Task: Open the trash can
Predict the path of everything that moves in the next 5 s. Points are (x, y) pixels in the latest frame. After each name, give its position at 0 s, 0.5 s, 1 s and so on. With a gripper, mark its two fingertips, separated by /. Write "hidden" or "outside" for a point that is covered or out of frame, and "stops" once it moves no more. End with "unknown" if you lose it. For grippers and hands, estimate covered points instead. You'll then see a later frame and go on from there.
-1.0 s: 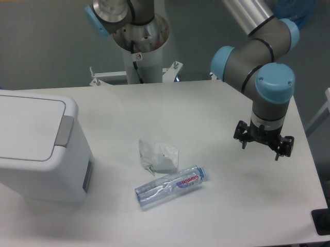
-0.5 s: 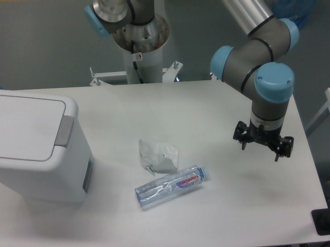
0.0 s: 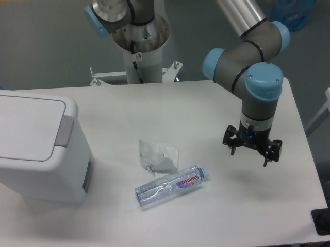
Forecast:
gripper: (264, 163)/(234, 152) (252, 166)/(219, 159) (232, 164)/(196, 156) (204, 158)/(164, 148) (138, 150)/(97, 134) (115, 150)/(78, 135) (104, 151)/(68, 138) (104, 151)/(68, 137) (139, 154)/(101, 141) (242, 152)/(208, 147) (271, 156)/(239, 147)

